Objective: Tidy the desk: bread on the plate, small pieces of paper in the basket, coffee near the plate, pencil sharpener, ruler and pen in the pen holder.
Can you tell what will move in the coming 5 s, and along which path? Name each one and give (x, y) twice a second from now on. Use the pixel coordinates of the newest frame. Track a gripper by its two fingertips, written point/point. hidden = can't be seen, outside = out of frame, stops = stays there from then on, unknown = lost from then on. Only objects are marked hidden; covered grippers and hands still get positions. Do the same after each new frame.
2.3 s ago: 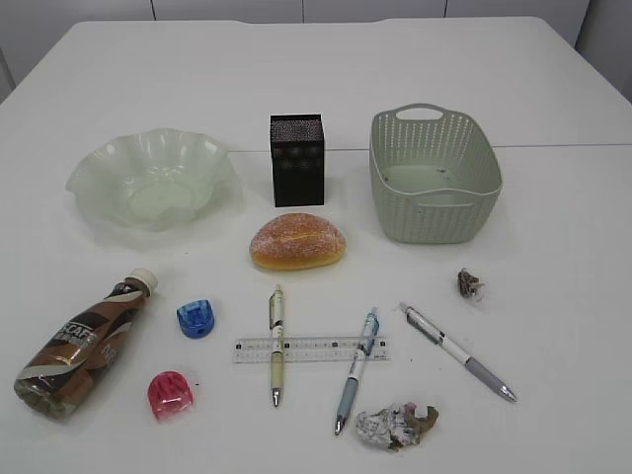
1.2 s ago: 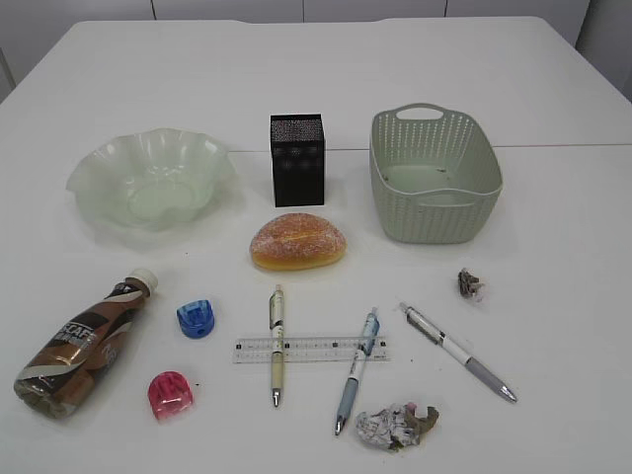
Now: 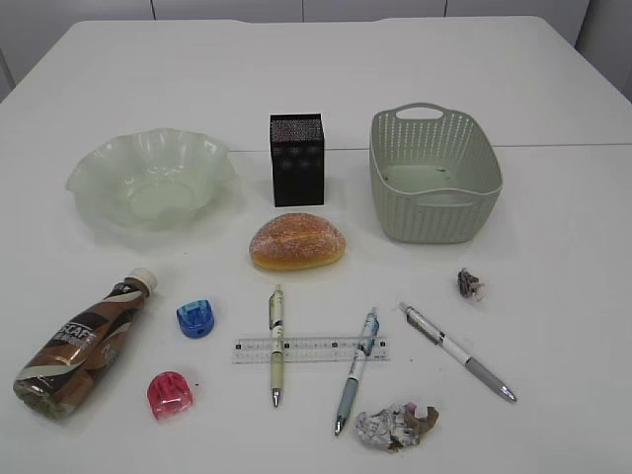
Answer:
robot's left gripper: outside outside (89, 78)/(118, 94) (256, 176)/(275, 211) (287, 196)/(306, 235) (296, 207)/(316, 245) (310, 205)/(331, 242) (318, 224)/(333, 264) (318, 217)/(332, 260) (314, 216)/(328, 258) (314, 216)/(329, 256)

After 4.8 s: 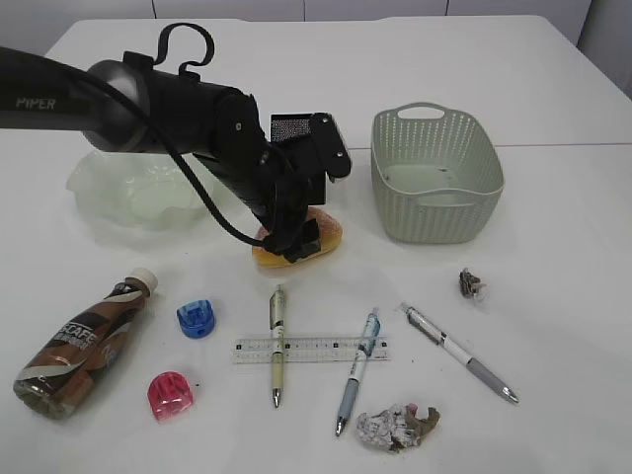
sugared bread roll: (297, 237) (298, 240) (298, 244) (298, 246) (299, 245) (301, 243) (298, 228) (289, 192) (200, 133) (147, 141) (149, 171)
robot's left gripper: (315, 216)/(328, 256) (314, 215)/(331, 255) (312, 205)/(333, 244) (311, 207)/(333, 245) (310, 221)/(332, 259) (313, 227)/(335, 263) (320, 241)/(325, 250) (309, 186)/(318, 192) (211, 103)/(223, 106) (155, 125)/(166, 128) (157, 158)/(188, 167)

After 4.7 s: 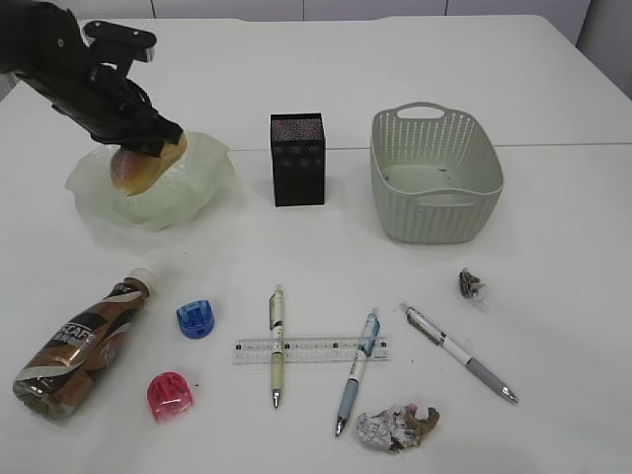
sugared bread roll: (148, 163) (149, 176) (149, 168) (145, 173) (153, 175) (162, 177) (171, 179) stops
robot's left gripper: (163, 146)/(173, 149) (149, 159)/(190, 167) (146, 147)/(188, 154) (140, 150)/(184, 160) (131, 153)/(180, 162) (85, 94)/(140, 97) outside outside outside outside outside
robot's right gripper: outside outside outside outside outside outside outside (546, 267)/(608, 269) (473, 251)/(523, 252) (454, 236)/(499, 236) (449, 261)/(492, 261)

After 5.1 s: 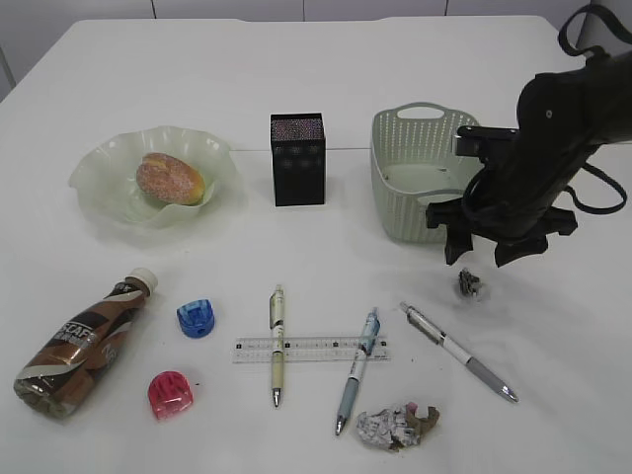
small crumpled paper: (471, 284) (471, 284) (472, 285) (473, 286) (475, 286) (481, 291) (486, 264) (486, 173) (455, 101) (439, 129) hidden
robot's right gripper: (448, 262)/(491, 264) (451, 273)/(493, 274) (450, 289)/(492, 290) (451, 292)/(493, 292) (464, 292)/(480, 293) (475, 300)/(477, 300) (494, 283)/(496, 283) (483, 171)/(485, 171) (454, 106)/(456, 106) (425, 133)/(446, 132) (423, 151)/(465, 148)

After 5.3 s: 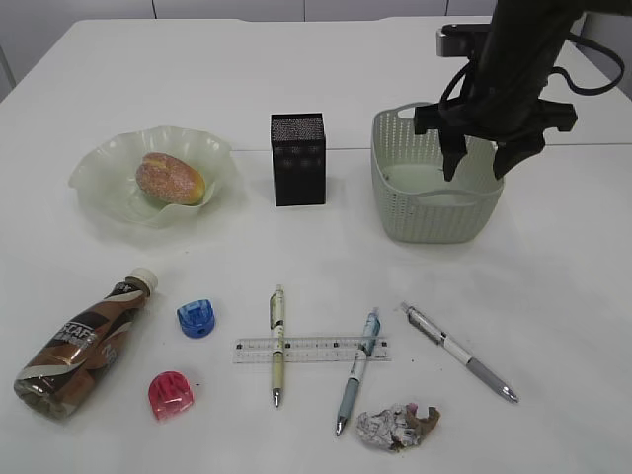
large crumpled paper: (397, 427) (397, 427) (397, 427) (397, 427) (397, 427) (397, 427) (398, 427) (397, 408) (392, 341) (387, 275) (419, 163)
robot's right gripper: (447, 178)/(489, 177) (409, 202)/(450, 206) (371, 297)/(417, 292) (414, 434)/(462, 415) (390, 409)/(432, 391) (386, 432)/(426, 412) (383, 441)/(422, 422) (395, 438)/(411, 429) (418, 446)/(418, 446) (389, 282)/(389, 282) (435, 83)/(435, 83)

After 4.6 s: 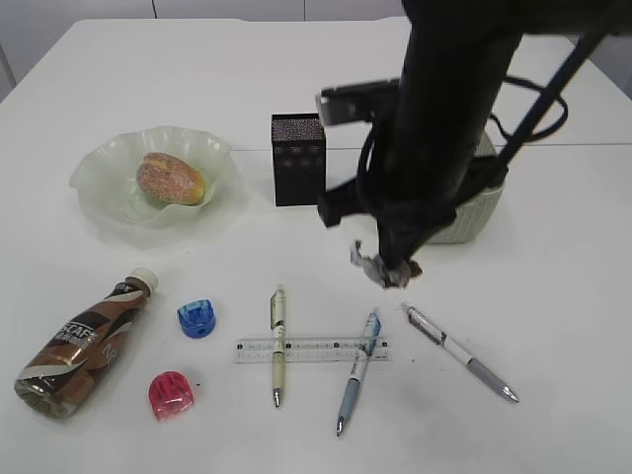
large crumpled paper: (386, 267) (424, 149) (436, 130) (433, 177) (433, 195) stops
brown coffee bottle: (83, 346) (83, 346) (83, 346) (83, 346) (83, 346) (83, 346) (83, 346) (83, 346) (81, 346) (80, 327) (80, 288)
robot's left gripper: outside outside outside outside outside outside/(16, 141) (47, 247)/(95, 256) (80, 307)/(122, 320) (88, 331)/(130, 344) (94, 336)/(116, 342) (102, 269)/(124, 274)
robot's right gripper: (385, 252)/(385, 252) (441, 75)/(441, 75) (443, 139)/(444, 139) (414, 129)/(459, 126) (416, 125)/(464, 122) (452, 83)/(509, 81) (554, 160)/(624, 153) outside outside outside outside

